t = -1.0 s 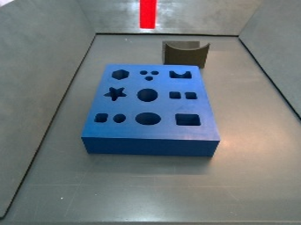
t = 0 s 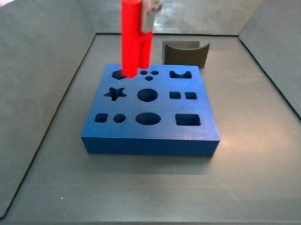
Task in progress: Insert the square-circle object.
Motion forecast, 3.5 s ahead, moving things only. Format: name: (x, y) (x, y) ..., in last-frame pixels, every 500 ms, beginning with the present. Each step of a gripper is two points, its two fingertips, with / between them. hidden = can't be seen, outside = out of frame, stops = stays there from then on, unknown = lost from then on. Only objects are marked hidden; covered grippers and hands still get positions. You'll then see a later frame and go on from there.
red square-circle peg: (136, 36) (120, 57) (118, 74) (113, 85) (106, 94) (109, 103) (109, 111) (107, 114)
gripper: (148, 31)/(128, 23) (127, 56)/(114, 46) (120, 76)/(116, 63) (108, 89)/(112, 75) (102, 95)/(108, 80) (107, 106)/(112, 92) (106, 113)/(111, 100) (102, 123)/(107, 108)

